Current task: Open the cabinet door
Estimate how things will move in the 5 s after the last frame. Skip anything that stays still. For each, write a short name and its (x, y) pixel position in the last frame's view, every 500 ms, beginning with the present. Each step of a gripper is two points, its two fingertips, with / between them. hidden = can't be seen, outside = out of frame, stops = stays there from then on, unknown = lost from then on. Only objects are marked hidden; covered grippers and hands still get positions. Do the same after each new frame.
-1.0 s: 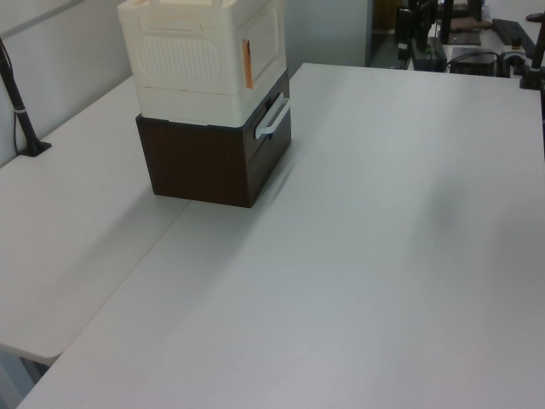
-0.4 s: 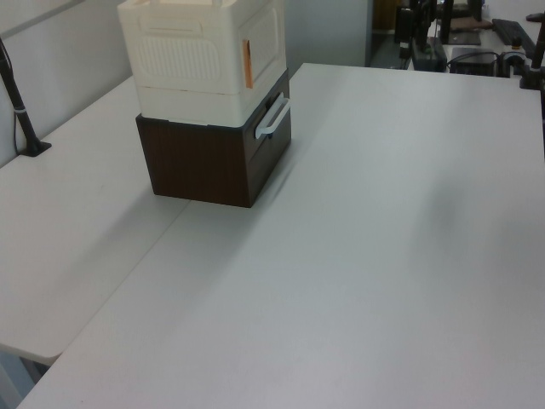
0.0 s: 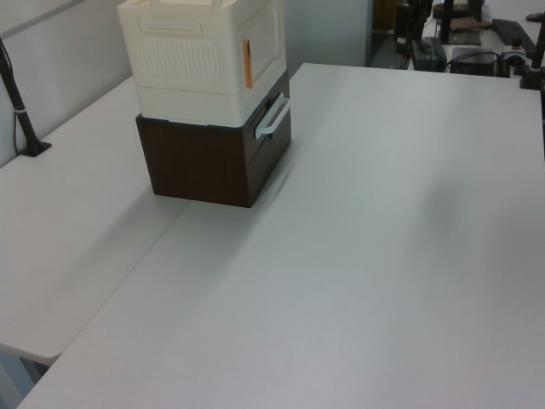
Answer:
cream cabinet door with orange handle: (262, 45) (262, 45) (262, 45) (262, 45) (262, 45) (262, 45) (262, 45) (262, 45) (262, 45) (263, 45) (276, 45)
gripper: (414, 41)/(400, 55) (359, 45)/(350, 58) (291, 47)/(282, 59) (269, 54)/(263, 63) (252, 55)/(250, 59) (252, 55)/(250, 58) (252, 54)/(250, 58) (253, 47)/(247, 54) (248, 52)/(246, 56) (248, 52)/(246, 55) (268, 54)/(266, 57)

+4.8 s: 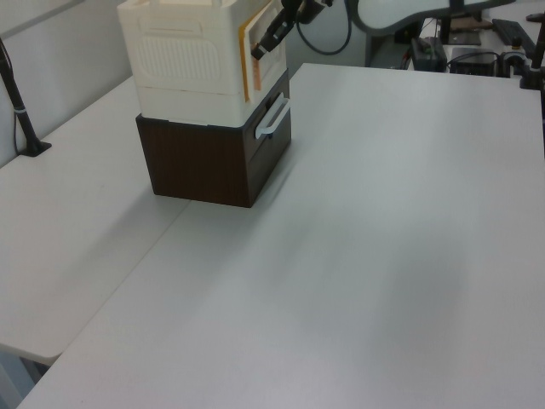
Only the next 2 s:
cream cabinet door with orange handle: (267, 46) (294, 42) (320, 37) (333, 27) (334, 21)
gripper: (257, 54)/(255, 57) (293, 52)/(292, 56) (387, 15)/(391, 27) (427, 13)/(421, 24) (429, 29)/(411, 41)

